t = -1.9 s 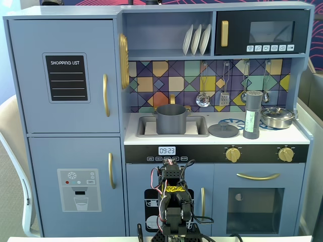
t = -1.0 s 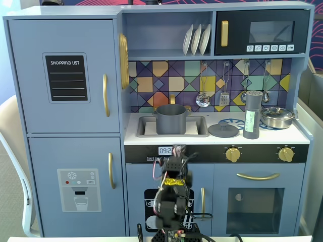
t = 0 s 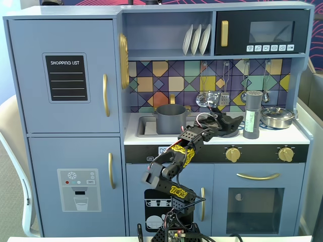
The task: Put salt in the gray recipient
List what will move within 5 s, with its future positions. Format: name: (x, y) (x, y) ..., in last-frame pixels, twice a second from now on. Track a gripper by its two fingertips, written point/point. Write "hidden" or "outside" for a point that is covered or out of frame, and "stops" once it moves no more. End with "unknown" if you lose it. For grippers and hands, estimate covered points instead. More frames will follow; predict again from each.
gray salt shaker: (252, 115) (252, 115) (252, 115) (252, 114) (252, 113) (250, 112) (226, 94) (196, 81) (173, 79) (162, 76) (165, 84)
black robot gripper: (227, 115)/(243, 117) (236, 115)/(253, 117) (243, 114)/(261, 116) (245, 112)/(263, 114) (246, 110)/(263, 111) (245, 108)/(261, 113) (221, 88)/(235, 96) (193, 72)/(201, 83) (175, 69)/(173, 83) (169, 67)/(160, 80) (172, 76)/(161, 88)

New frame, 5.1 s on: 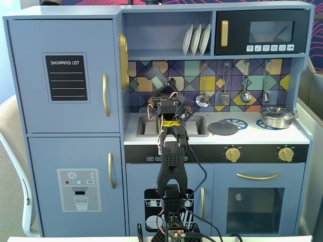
gray salt shaker: (166, 86) (162, 84) (163, 87) (160, 83) (158, 80) (162, 88) (161, 76) (185, 79) (222, 83) (245, 95) (249, 108)
black robot gripper: (173, 79)/(161, 90) (169, 76)/(157, 87) (170, 81)/(158, 91) (168, 77)/(156, 88) (165, 72)/(153, 83) (169, 81)/(158, 92) (166, 67)/(159, 81) (185, 70)/(186, 85) (217, 75)/(228, 86) (238, 92)/(256, 92) (243, 102)/(260, 103)

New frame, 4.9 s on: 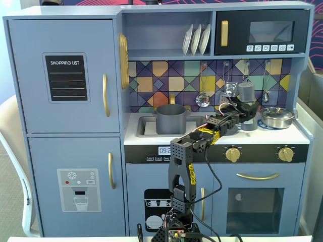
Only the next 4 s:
gray salt shaker: (248, 107) (254, 111) (257, 114) stops
black robot gripper: (241, 101)/(258, 101) (247, 107)/(265, 108) (251, 110)/(269, 112) (250, 113)/(269, 116) (245, 117)/(262, 121) (233, 125)/(242, 127) (182, 144)/(187, 145) (168, 163)/(172, 163) (168, 167)/(172, 167)

